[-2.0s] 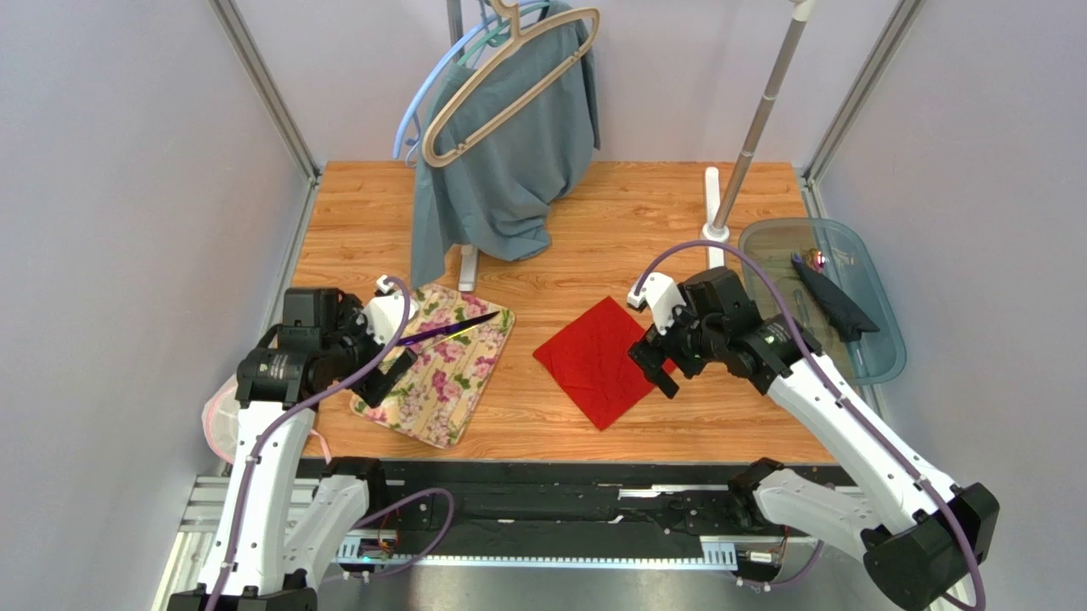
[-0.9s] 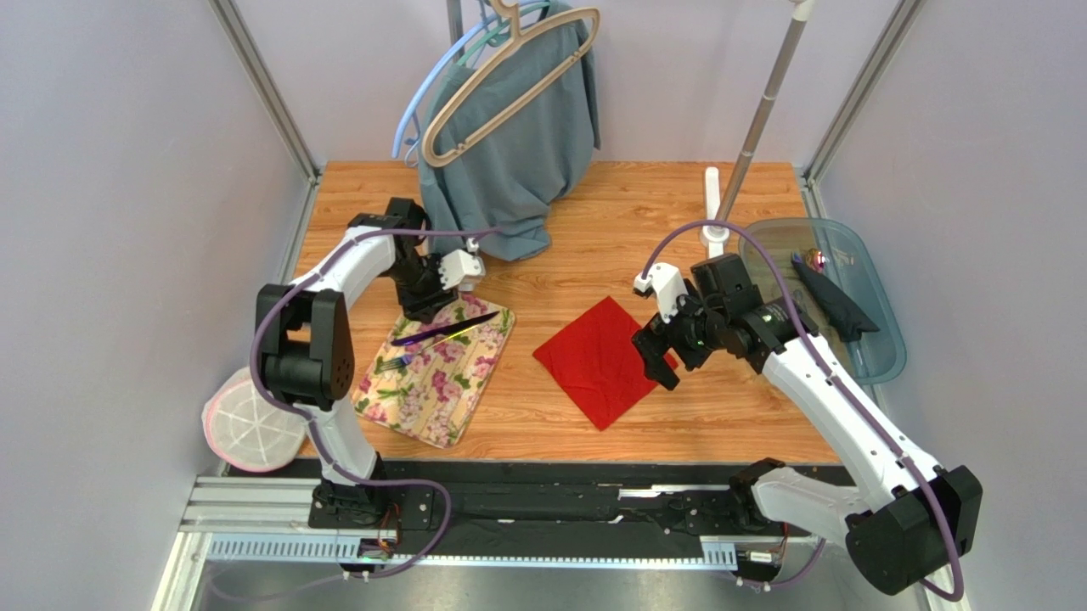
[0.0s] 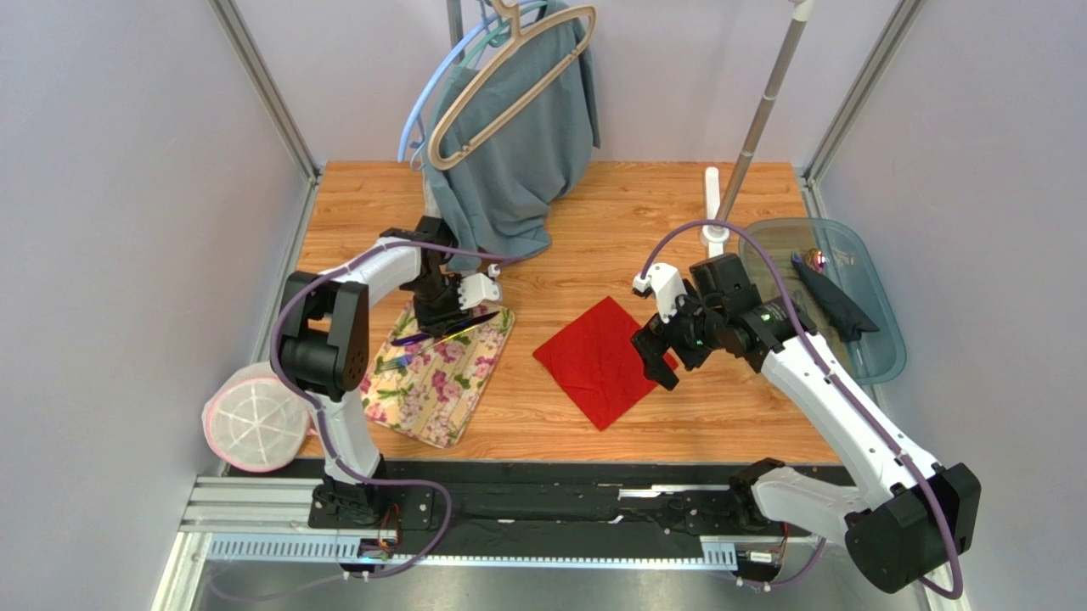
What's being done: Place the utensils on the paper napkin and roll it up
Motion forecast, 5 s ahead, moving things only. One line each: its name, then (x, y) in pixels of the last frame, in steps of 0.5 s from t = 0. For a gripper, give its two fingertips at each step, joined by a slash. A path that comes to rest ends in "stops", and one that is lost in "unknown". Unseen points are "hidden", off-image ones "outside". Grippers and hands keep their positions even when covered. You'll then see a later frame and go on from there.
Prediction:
purple metallic knife: (447, 329) (447, 328) (437, 324) (451, 347) (522, 338) (586, 304) (604, 320) (609, 328) (608, 335) stops
robot's left gripper: (438, 324)/(440, 337) (440, 331)/(440, 331) (430, 331)/(430, 331) (445, 353)/(445, 353) (517, 345)/(517, 345) (588, 308)/(588, 308) (607, 328)/(607, 328) (611, 334)/(611, 334) (610, 341)/(610, 341) (606, 342)/(612, 341) (602, 324)/(620, 323)
robot's right gripper: (647, 375)/(677, 339) (647, 377)/(677, 341) (647, 378)/(677, 341) (645, 376)/(676, 341) (655, 357)/(693, 333) (662, 338)/(702, 326) (663, 329)/(703, 322) stops

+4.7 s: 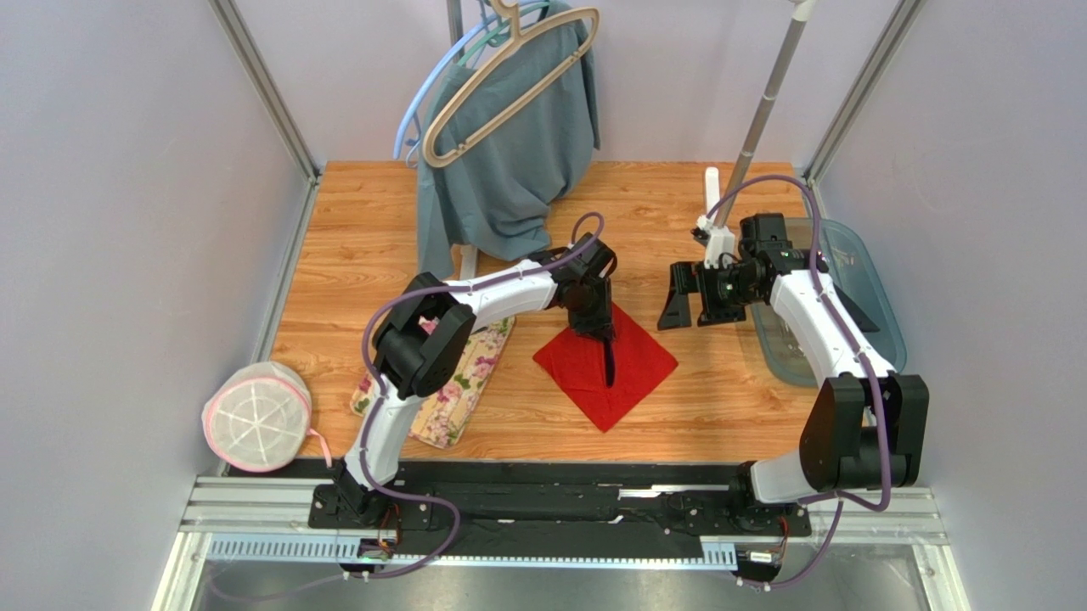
iridescent metal fork: (433, 346) (433, 346) (433, 346) (433, 346) (441, 352) (476, 369) (532, 373) (577, 342) (590, 338) (589, 341) (592, 328)
robot's left gripper: (605, 339)/(615, 338) (581, 296)/(602, 306) (443, 335)/(453, 351) (428, 347)/(432, 359) (430, 351)/(430, 351) (471, 368)/(471, 368) (526, 366)/(526, 366) (577, 329)/(577, 329) (588, 331)/(588, 331) (585, 336)/(585, 336) (588, 329)/(578, 337)
robot's right gripper: (660, 326)/(697, 323) (658, 319)/(693, 315) (655, 319)/(688, 313) (655, 319)/(688, 314) (655, 321)/(688, 315) (651, 320)/(682, 316) (611, 334)/(630, 332) (647, 313)/(671, 318) (610, 332)/(623, 337) (586, 354)/(595, 357) (588, 356)/(588, 356)

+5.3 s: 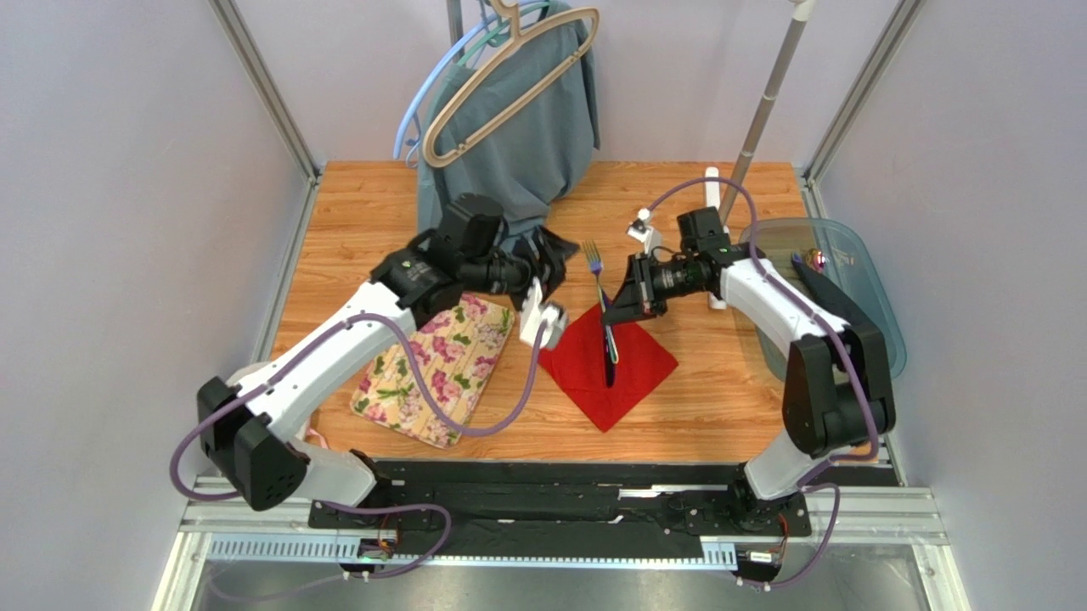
iridescent metal fork: (603, 302) (606, 287) (602, 287) (600, 290) (600, 294) (600, 297) (600, 298) (600, 318) (600, 335) stops
robot's left gripper: (578, 251)/(565, 279) (534, 243)/(555, 255) (580, 272)/(591, 271) (589, 271)/(599, 270) (600, 270)/(610, 269) (599, 275)/(605, 275) (606, 279)/(606, 279) (603, 307)/(603, 307) (602, 320)/(602, 320) stops
robot's right gripper: (600, 322)/(600, 322) (602, 309)/(602, 309) (592, 309)/(592, 309) (590, 312)/(590, 312) (591, 316)/(591, 316) (592, 317)/(592, 317) (592, 318)/(592, 318) (625, 306)/(647, 314) (640, 317)/(666, 323) stops

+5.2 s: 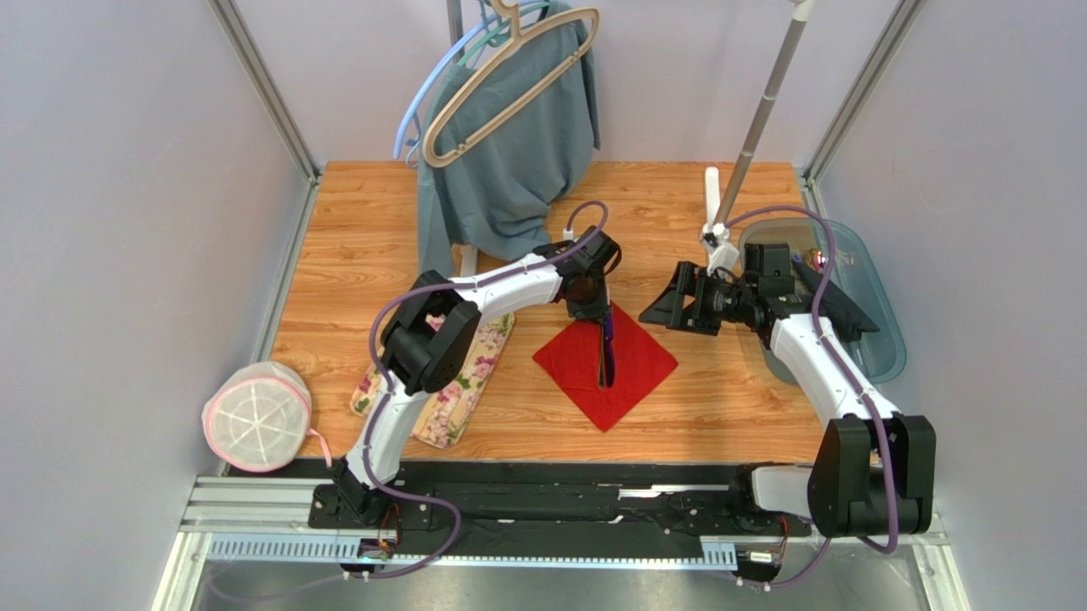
robot's left gripper: (600, 321)/(604, 320) (577, 286)/(618, 290) (581, 346)/(591, 391) (606, 414)/(599, 432) (614, 418)/(607, 432) (605, 436)/(605, 436) (614, 412)/(614, 412) (613, 375)/(613, 375) (612, 370)/(612, 370) (610, 360)/(610, 369) (599, 359)/(601, 365)
robot's right gripper: (640, 318)/(665, 324) (640, 319)/(664, 325) (637, 329)/(657, 336) (636, 330)/(657, 338) (638, 330)/(658, 339) (639, 330)/(659, 339) (640, 335)/(654, 342) (641, 338)/(649, 343) (632, 364)/(632, 364) (618, 384)/(619, 384) (619, 389)/(619, 389)

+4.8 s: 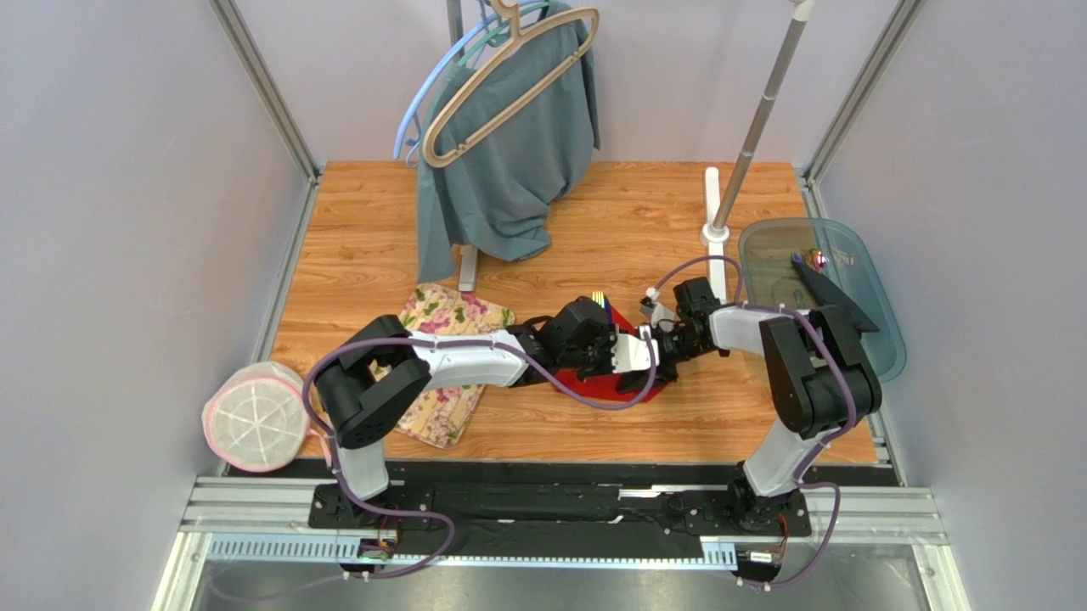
robot's left gripper: (612, 353)/(613, 362) (600, 372)/(600, 372) (599, 390)/(599, 390) (587, 386)/(587, 386) (587, 386)/(587, 386) (591, 385)/(591, 385) (611, 367)/(611, 367) stops
robot's right gripper: (617, 388)/(618, 388) (620, 389)/(620, 389) (621, 388)/(621, 388) (623, 389)/(623, 390) (614, 395)/(616, 395) (617, 397)/(618, 397) (617, 396)/(617, 397) (616, 396)/(617, 397) (622, 395)/(625, 396) (627, 373)/(648, 383) (646, 369)/(682, 382)

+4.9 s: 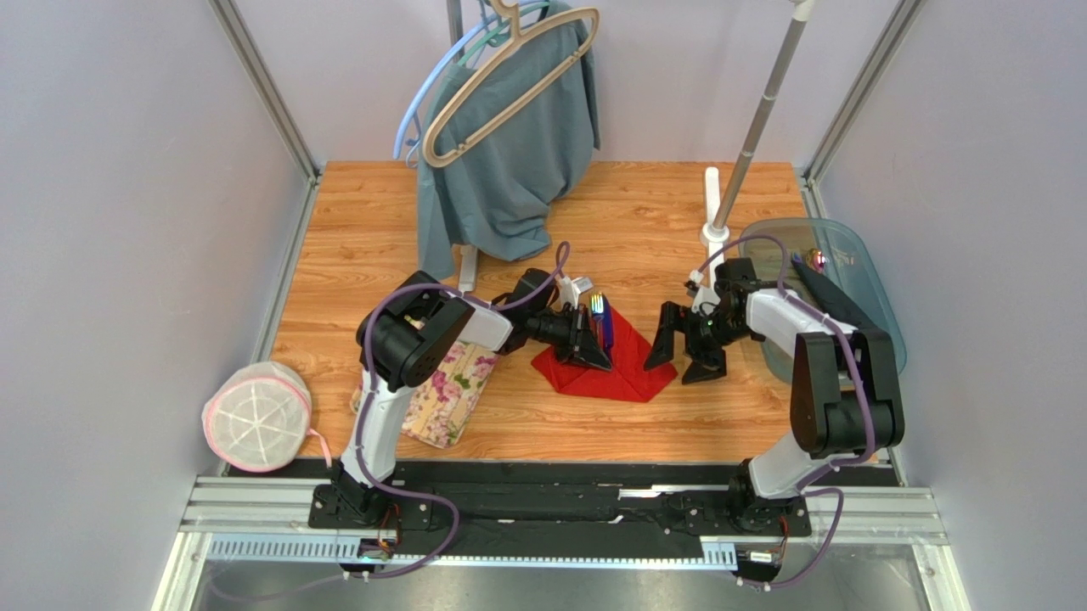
robot's left gripper: (610, 366)/(610, 366) (610, 366)/(610, 366) (610, 366)/(610, 366) (610, 366)/(610, 366) (610, 365)/(610, 365) (610, 365)/(610, 365) (599, 359)/(602, 358) (585, 367)/(591, 365) (592, 371)/(594, 371) stops
robot's right gripper: (645, 368)/(680, 380) (628, 361)/(650, 379) (622, 354)/(632, 371) (623, 355)/(631, 370) (622, 362)/(622, 362) (618, 371)/(618, 371) (618, 372)/(618, 372) (618, 372)/(618, 372) (616, 369)/(616, 369) (611, 367)/(611, 367) (602, 366)/(602, 366)

